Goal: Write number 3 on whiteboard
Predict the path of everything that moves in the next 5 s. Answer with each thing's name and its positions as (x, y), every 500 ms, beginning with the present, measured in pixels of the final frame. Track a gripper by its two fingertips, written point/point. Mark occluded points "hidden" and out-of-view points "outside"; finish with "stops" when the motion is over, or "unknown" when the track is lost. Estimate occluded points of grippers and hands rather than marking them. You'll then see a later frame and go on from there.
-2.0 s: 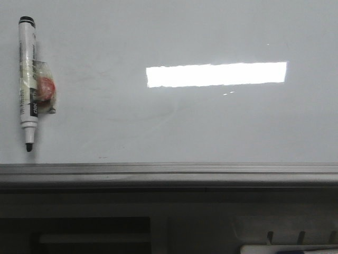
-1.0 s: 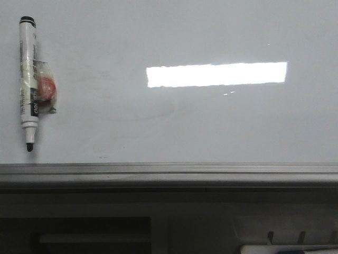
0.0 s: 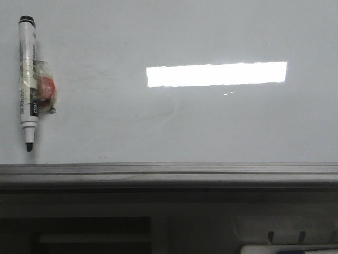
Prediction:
white marker with taped red magnet: (32, 83) (32, 83) (32, 83) (32, 83) (32, 83) (32, 83) (32, 83) (49, 82) (94, 81) (130, 83) (133, 102)
left gripper: outside outside outside outside outside (34, 116)/(3, 114) (50, 114)/(11, 113) (60, 124)/(35, 108) (86, 135)/(68, 113) (107, 146)/(94, 119) (107, 157)/(96, 127)
right gripper: outside outside outside outside outside outside outside outside outside (294, 75)/(301, 52) (127, 103)/(148, 101)

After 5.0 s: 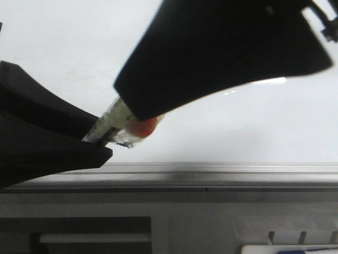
white marker with taped red magnet: (133, 102) (132, 104) (137, 79) (147, 35) (153, 0) (145, 0) (153, 10) (146, 36) (131, 67) (126, 44) (120, 42)
left gripper: (107, 157)/(96, 127) (106, 163)/(95, 132) (82, 128)/(71, 102) (42, 66)/(32, 48) (9, 17)/(0, 5) (6, 15)/(0, 4) (5, 14)/(0, 4) (5, 14)/(0, 4) (5, 14)/(0, 4) (38, 46)/(22, 10) (102, 96)/(79, 58)
right gripper: (127, 103)/(148, 101) (125, 103)/(146, 101) outside outside outside outside outside (143, 21)/(161, 22) (124, 53)/(144, 52) (121, 25)/(142, 24) (115, 21)/(139, 20)

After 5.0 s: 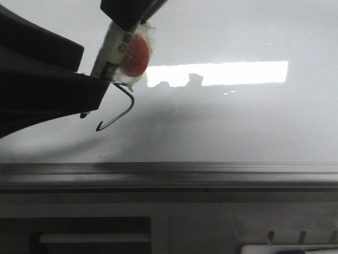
white marker with taped red magnet: (120, 42) (115, 44) (112, 37) (110, 35) (46, 53) (24, 68) (21, 72) (20, 76) stops
left gripper: (102, 96)/(79, 58) (107, 98)/(86, 62) (102, 90)/(84, 63) (100, 91)/(82, 65) (53, 89)/(27, 73) (35, 98)/(12, 93) (34, 100)/(10, 102) (41, 95)/(6, 106) outside outside outside
right gripper: (115, 21)/(139, 20) (108, 21)/(135, 21) (106, 15)/(132, 16) outside outside outside outside outside outside outside outside

